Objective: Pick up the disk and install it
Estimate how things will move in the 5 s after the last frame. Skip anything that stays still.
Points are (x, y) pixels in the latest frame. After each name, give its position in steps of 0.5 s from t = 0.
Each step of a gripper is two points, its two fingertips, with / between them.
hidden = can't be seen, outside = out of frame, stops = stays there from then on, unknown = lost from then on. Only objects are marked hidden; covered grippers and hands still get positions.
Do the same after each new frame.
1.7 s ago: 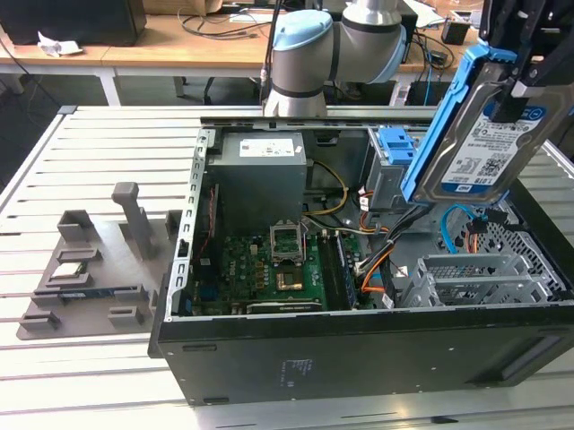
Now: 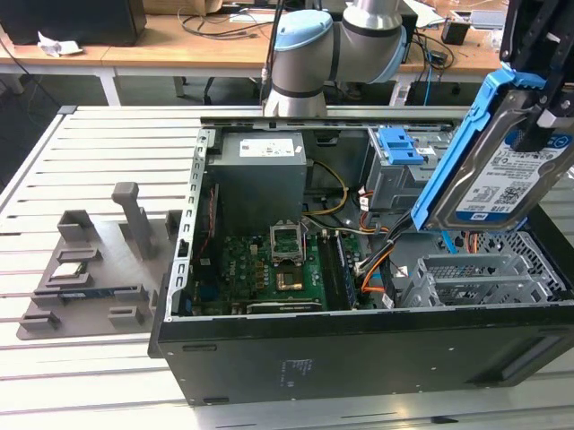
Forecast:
hard drive in blue caddy: (504, 154) (509, 166) (515, 178) (520, 190) (521, 191) (522, 192) (518, 198) (514, 206) (509, 213) (504, 221) (499, 226)
gripper: (506, 128)/(522, 148) (517, 136)/(535, 157) (525, 148)/(542, 169) (523, 166)/(539, 186) (525, 166)/(541, 187) (526, 167)/(541, 188) (523, 173)/(538, 193) (520, 181)/(535, 202) (514, 189)/(529, 210) (509, 196)/(523, 217) (504, 202)/(517, 223)

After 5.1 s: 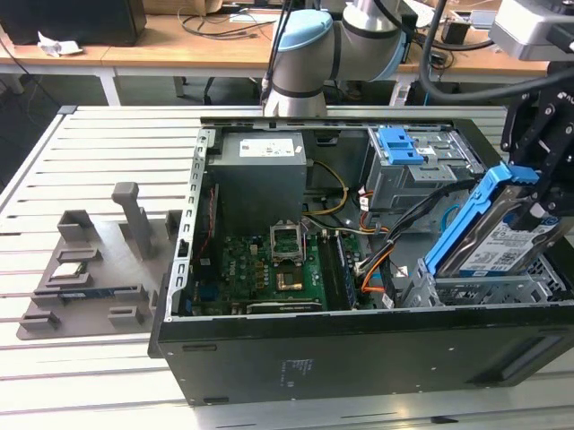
hard drive in blue caddy: (498, 228) (492, 233) (488, 238) (484, 243) (478, 249) (472, 261) (465, 280) stops
gripper: (503, 203)/(517, 224) (499, 208)/(512, 229) (495, 214)/(507, 235) (492, 219)/(504, 240) (491, 220)/(503, 241) (489, 217)/(505, 244) (491, 220)/(503, 241) (496, 231)/(497, 231) (496, 231)/(497, 231) (499, 229)/(499, 230) (507, 222)/(507, 223)

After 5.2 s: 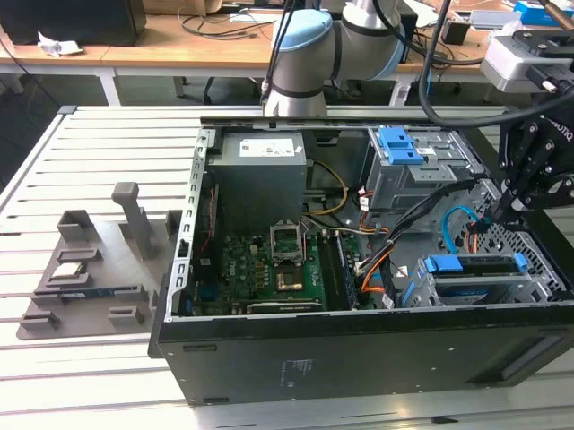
gripper: (501, 217)/(502, 218) (501, 208)/(501, 208) (501, 205)/(501, 205) (497, 204)/(498, 204) (497, 204)/(497, 204) (492, 196)/(502, 212) (493, 199)/(504, 215) (492, 205)/(502, 221) (491, 208)/(502, 223) (491, 208)/(502, 224) (495, 214)/(498, 218)

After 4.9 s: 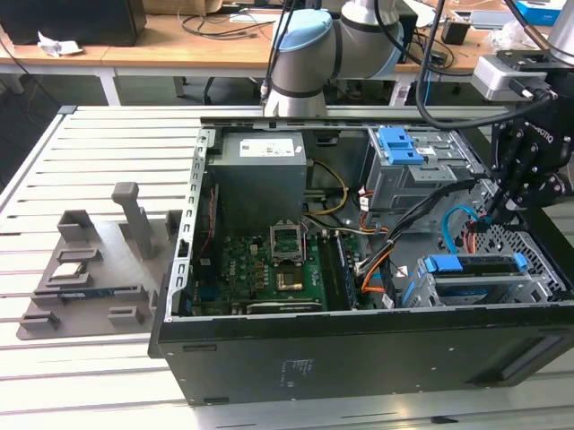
power cable with black connectors: (481, 228) (479, 228) (479, 232) (481, 238) (481, 241) (481, 243) stops
gripper: (493, 212)/(499, 220) (494, 214)/(497, 218) (493, 219)/(496, 224) (499, 237)/(502, 242) (498, 243)/(501, 247) (496, 248)/(499, 252) (494, 250)/(497, 254) (493, 251)/(496, 256) (493, 252)/(496, 256) (492, 249)/(498, 259) (498, 239)/(504, 248)

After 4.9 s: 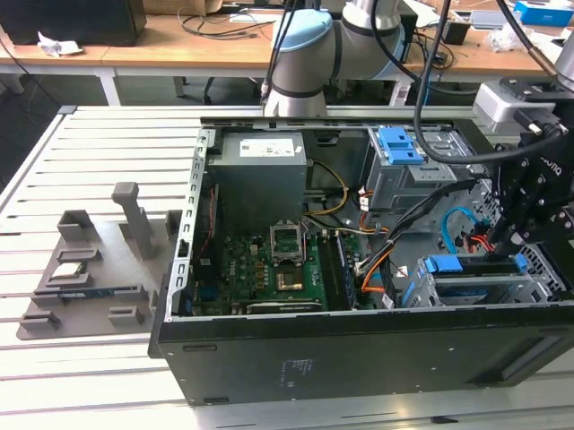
gripper: (496, 241)/(503, 251) (508, 233)/(508, 233) (515, 222)/(515, 223) (515, 222)/(516, 223) (514, 220)/(517, 225) (507, 213)/(518, 227) (483, 219)/(492, 232) (479, 222)/(489, 236) (481, 226)/(486, 234) (482, 228)/(485, 232) (484, 234)/(486, 238)

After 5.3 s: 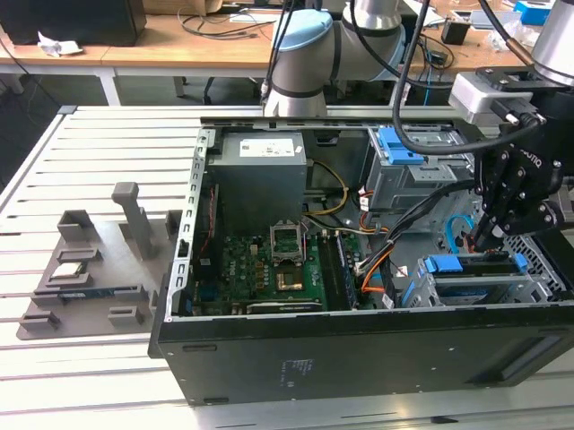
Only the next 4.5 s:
gripper: (481, 239)/(484, 243) (478, 244)/(481, 248) (477, 247)/(480, 251) (475, 249)/(478, 253) (470, 249)/(473, 253) (480, 246)/(482, 250) stops

